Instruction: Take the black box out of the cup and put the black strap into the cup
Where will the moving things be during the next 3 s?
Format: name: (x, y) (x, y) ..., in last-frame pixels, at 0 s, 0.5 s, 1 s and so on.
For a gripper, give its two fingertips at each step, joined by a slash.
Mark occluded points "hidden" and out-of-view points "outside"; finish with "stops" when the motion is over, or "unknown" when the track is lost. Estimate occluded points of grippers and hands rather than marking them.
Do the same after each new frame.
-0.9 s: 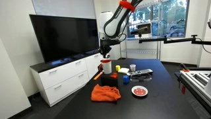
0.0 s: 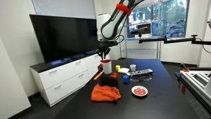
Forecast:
gripper: (104, 58)/(102, 59) (106, 57)/(99, 59) (108, 50)/(99, 52) (116, 47)/(109, 49) (121, 49)/(115, 50) (120, 50)/(115, 51) (120, 50)/(115, 52)

